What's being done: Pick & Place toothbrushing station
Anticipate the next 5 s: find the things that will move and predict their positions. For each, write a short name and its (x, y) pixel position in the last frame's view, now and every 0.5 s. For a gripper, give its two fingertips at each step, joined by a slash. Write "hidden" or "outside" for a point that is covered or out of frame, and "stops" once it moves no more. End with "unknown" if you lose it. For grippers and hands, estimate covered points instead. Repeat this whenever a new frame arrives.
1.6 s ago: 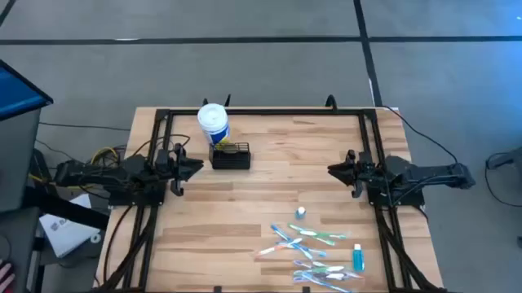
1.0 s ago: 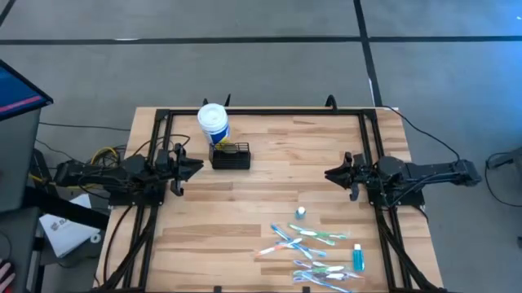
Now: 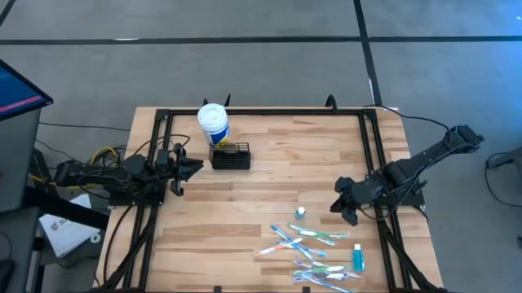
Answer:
robot's right gripper: (331, 212)/(331, 210) (336, 227)/(337, 225) (337, 231)/(338, 228) (338, 235)/(338, 232) (337, 237)/(338, 231) (336, 236)/(338, 227) (337, 237)/(338, 230) (336, 237)/(337, 230) (336, 240)/(337, 234) stops

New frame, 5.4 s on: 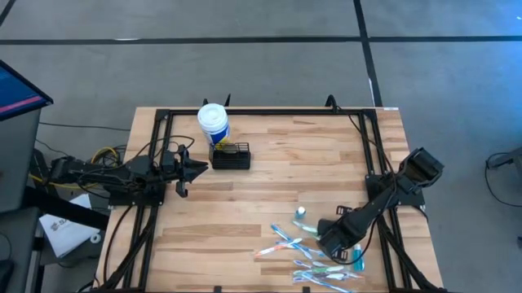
light green toothbrush: (325, 232) (325, 221) (324, 208) (316, 201) (310, 196) (307, 193) (304, 190) (294, 191) (279, 186) (271, 188) (267, 189)
small blue mouthwash bottle: (300, 213) (301, 212) (299, 203) (299, 201) (299, 199) (299, 199) (299, 199) (299, 199) hidden hidden (299, 199)
robot's left gripper: (208, 165)/(208, 167) (208, 165)/(208, 167) (208, 165)/(208, 167) (209, 165)/(209, 168) (224, 171)/(224, 173) (255, 176)/(254, 178) (273, 181)/(273, 182) (273, 183)/(272, 185) (272, 189)/(270, 191) stops
robot's right gripper: (340, 234)/(340, 233) (339, 224)/(339, 224) (340, 209)/(340, 209) (329, 200)/(329, 200) (324, 192)/(324, 192) (320, 186)/(320, 186) (317, 183)/(317, 183) (307, 181)/(307, 181) (290, 174)/(290, 174) (281, 174)/(281, 174) (273, 177)/(273, 177)

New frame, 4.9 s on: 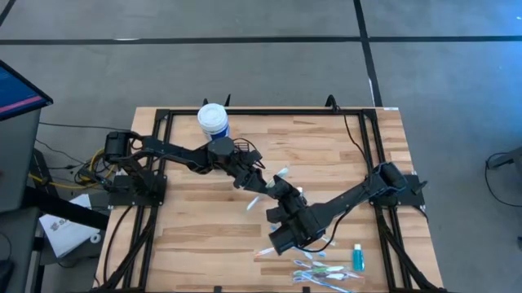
light green toothbrush: (268, 189) (265, 190) (265, 190) (265, 190) (265, 190) (249, 177) (231, 164) (225, 158) (218, 152) (212, 146) (211, 146)
robot's left gripper: (271, 192)/(269, 193) (270, 193)/(269, 194) (269, 195)/(269, 195) (269, 194)/(269, 195) (269, 194)/(269, 194) (254, 180)/(253, 181) (237, 163)/(237, 165) (231, 153)/(231, 155) (222, 144)/(223, 145) (215, 140)/(216, 141) (211, 138)/(213, 139)
robot's right gripper: (275, 176)/(275, 176) (272, 178)/(272, 178) (273, 180)/(271, 179) (275, 188)/(272, 186) (279, 191)/(278, 187) (284, 192)/(284, 187) (282, 184)/(283, 179) (282, 180)/(283, 175) stops

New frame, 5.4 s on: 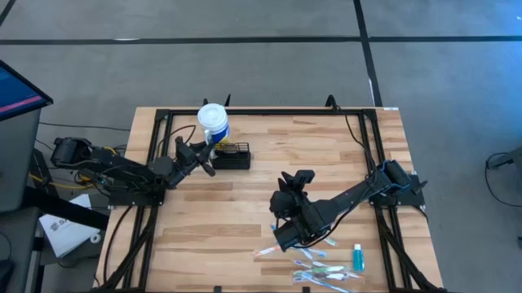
light green toothbrush: (210, 146) (213, 147) (213, 147) (214, 150) (215, 153) (215, 155) stops
robot's left gripper: (212, 139)/(214, 141) (215, 141)/(217, 143) (215, 141)/(218, 144) (214, 142)/(217, 145) (213, 141)/(216, 144) (209, 138)/(212, 141) (207, 142)/(210, 146) (211, 147)/(213, 150) stops
robot's right gripper: (279, 178)/(282, 172) (279, 178)/(282, 172) (279, 178)/(282, 173) (279, 178)/(282, 173) (279, 178)/(282, 173) (279, 178)/(282, 173) (281, 180)/(284, 174) (285, 184)/(289, 179) (292, 184)/(296, 178) (295, 187)/(299, 182) (300, 193)/(305, 189)

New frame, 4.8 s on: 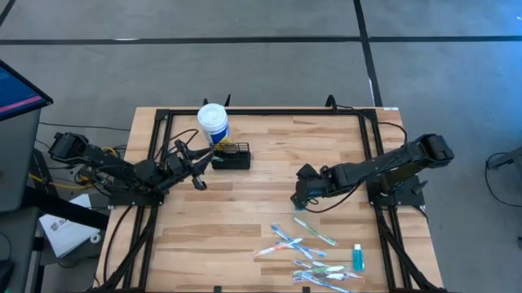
small blue mouthwash bottle: (299, 199) (299, 199) (299, 199) (301, 201) (302, 202) (303, 203) (304, 206) (308, 209) (307, 208) (301, 203) (285, 194)
robot's right gripper: (299, 189)/(303, 186) (299, 194)/(304, 190) (296, 192)/(305, 187) (295, 191)/(303, 187) (296, 193)/(304, 189) (299, 195)/(307, 192) (301, 199)/(308, 196) (303, 199)/(306, 197) (300, 197)/(303, 196) (293, 191)/(296, 189) (274, 182)/(277, 179)

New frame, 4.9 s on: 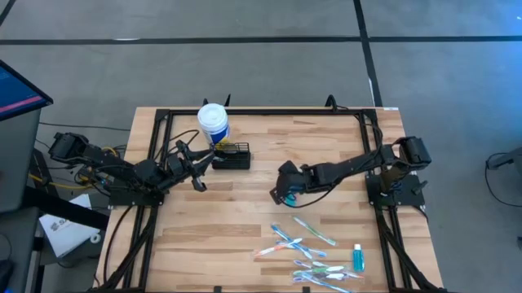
small blue mouthwash bottle: (288, 196) (271, 186) (254, 171) (247, 163) (239, 155) (232, 148) (232, 148) (232, 148) (232, 149) (233, 150) (232, 153)
robot's right gripper: (278, 184)/(281, 182) (259, 174)/(262, 171) (247, 164)/(249, 160) (239, 152)/(242, 149) (231, 143)/(233, 139) stops

